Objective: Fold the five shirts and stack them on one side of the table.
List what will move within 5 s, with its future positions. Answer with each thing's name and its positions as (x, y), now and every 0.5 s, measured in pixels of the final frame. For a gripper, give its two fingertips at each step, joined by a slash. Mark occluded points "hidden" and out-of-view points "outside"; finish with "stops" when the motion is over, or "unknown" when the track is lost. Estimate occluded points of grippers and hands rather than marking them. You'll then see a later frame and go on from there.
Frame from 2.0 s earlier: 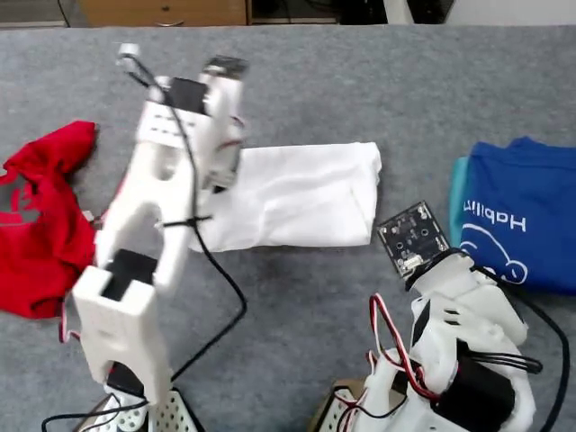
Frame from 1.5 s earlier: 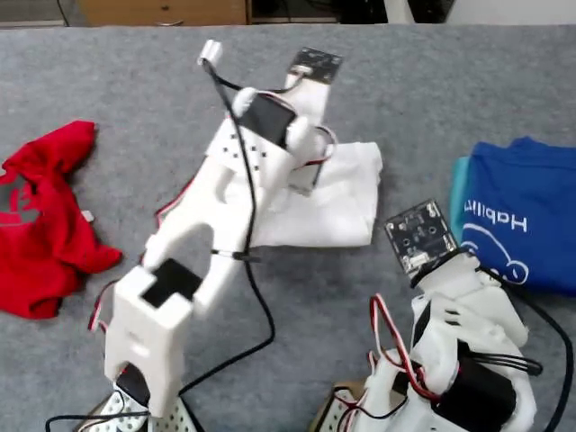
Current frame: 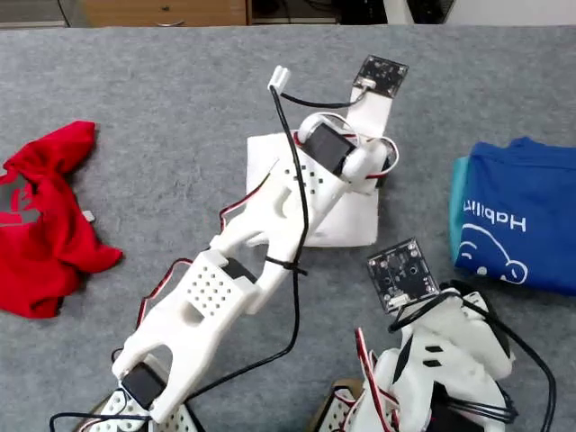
white shirt: (312, 190) (308, 202) stops
left gripper: (364, 191)/(369, 193) (330, 178)/(348, 183) (291, 179)/(300, 181) (307, 215)/(312, 217) (321, 237)/(326, 238) (256, 168)/(261, 169) (143, 142)/(149, 142) (80, 150)/(86, 148) (73, 158)/(80, 156) (76, 162)/(84, 160) (76, 162)/(84, 160)
right gripper: (430, 348)/(437, 345) (430, 348)/(437, 345) (430, 348)/(437, 344) (430, 345)/(438, 341) (433, 339)/(440, 335) (436, 314)/(443, 311) (392, 234)/(405, 229) (350, 176)/(370, 172) (345, 167)/(373, 166) (351, 171)/(379, 173) (354, 173)/(380, 174)

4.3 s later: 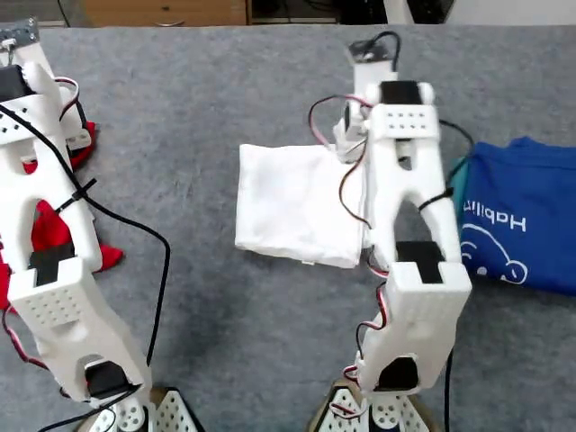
white shirt: (308, 203) (308, 203) (308, 203) (308, 203) (312, 191) (312, 191) (311, 193) stops
left gripper: (76, 162)/(84, 160) (76, 162)/(84, 160) (76, 162)/(84, 160) (83, 159)/(90, 158) (83, 159)/(90, 158) (79, 160)/(86, 158) (74, 161)/(81, 159) (69, 162)/(76, 160) (66, 163)/(74, 161) stops
right gripper: (350, 169)/(378, 170) (353, 175)/(380, 176) (355, 170)/(380, 171) (359, 174)/(369, 174) (369, 152)/(376, 152) (352, 165)/(365, 161) (329, 186)/(349, 179) (306, 207)/(333, 196) (321, 193)/(349, 185) (336, 178)/(364, 174) (337, 181)/(358, 179)

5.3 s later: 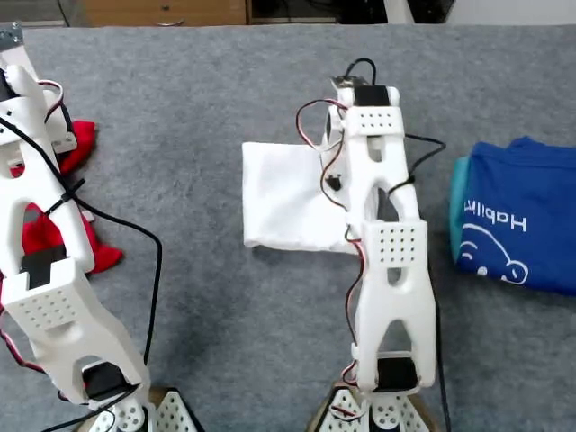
white shirt: (311, 196) (317, 197) (357, 173) (358, 142) (357, 137) (357, 137) (357, 137) (357, 137) (357, 138) (368, 147) (399, 162)
right gripper: (335, 185)/(351, 184) (343, 185)/(355, 184) (401, 159)/(409, 155) (396, 115)/(401, 109) (391, 108)/(410, 96) (385, 121)/(410, 114) (379, 135)/(407, 139) (374, 148)/(397, 155) (373, 157)/(387, 161) (391, 163)/(398, 164) (425, 173)/(432, 173)

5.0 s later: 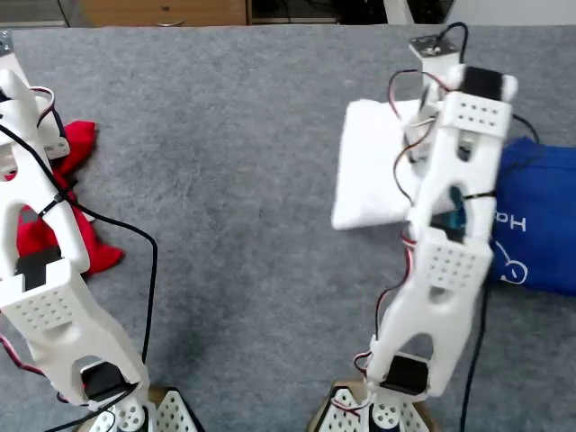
white shirt: (399, 162) (466, 169) (508, 180) (528, 198) (536, 208) stops
left gripper: (56, 168)/(63, 166) (56, 168)/(63, 166) (56, 168)/(63, 166) (56, 167)/(63, 166) (56, 167)/(63, 166) (56, 167)/(63, 166) (56, 167)/(63, 166) (51, 165)/(59, 163) (36, 208)/(55, 203) (32, 249)/(60, 244) (58, 258)/(80, 257)
right gripper: (425, 173)/(432, 173) (484, 176)/(491, 176) (530, 186)/(538, 186) (557, 203)/(564, 203) (568, 213)/(574, 214) (563, 215)/(574, 218) (523, 226)/(550, 236) (489, 224)/(521, 236) (474, 241)/(501, 249) (463, 258)/(486, 262) (460, 266)/(481, 267)

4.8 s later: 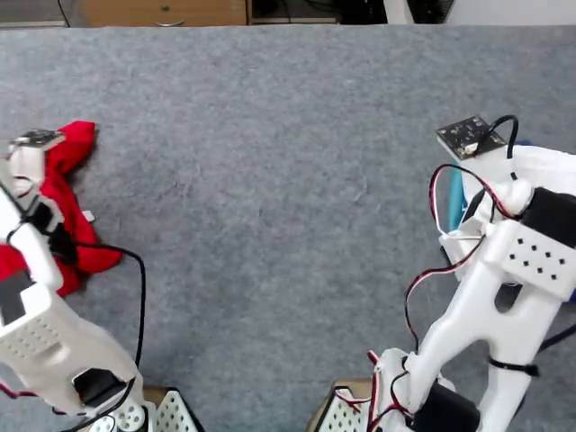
red shirt: (43, 223) (43, 220) (40, 207) (113, 206) (175, 208) (162, 222) (157, 223) (153, 224) stops
left gripper: (41, 262)/(73, 260) (83, 252)/(90, 251) (70, 149)/(77, 148) (112, 148)/(119, 148) (130, 159)/(137, 158) (43, 221)/(50, 219) (30, 251)/(36, 248) (16, 281)/(23, 277) (26, 278)/(41, 262) (27, 273)/(47, 251) (29, 273)/(49, 248)
right gripper: (459, 263)/(481, 264) (461, 271)/(481, 271) (464, 276)/(483, 274) (452, 294)/(471, 290) (438, 309)/(457, 303) (402, 297)/(420, 287) (359, 271)/(378, 260) (317, 246)/(336, 233) stops

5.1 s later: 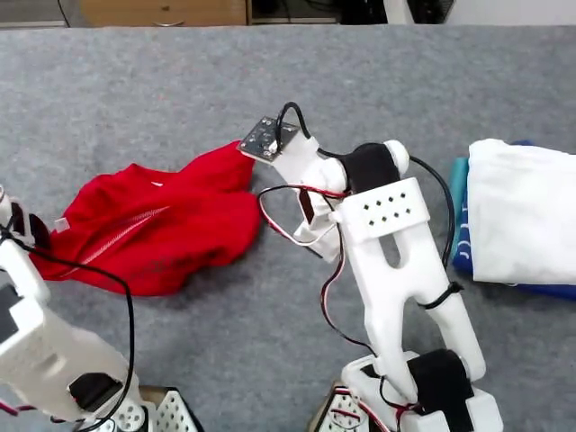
red shirt: (153, 224) (154, 224) (157, 219) (167, 220) (198, 250) stops
left gripper: (29, 274)/(49, 248) (39, 263)/(46, 256) (57, 201)/(64, 198) (211, 219)/(218, 219) (265, 240)/(299, 230) (197, 209)/(225, 202) (58, 222)/(76, 214) (18, 233)/(32, 224) (15, 241)/(27, 232) (13, 247)/(23, 239) (13, 247)/(23, 239)
right gripper: (316, 247)/(336, 235) (316, 247)/(336, 235) (357, 248)/(377, 237) (434, 284)/(453, 275) (451, 311)/(469, 302) (437, 304)/(456, 296) (366, 300)/(387, 290) (332, 309)/(350, 297) (311, 323)/(326, 310) (292, 332)/(304, 319) (285, 308)/(292, 301)

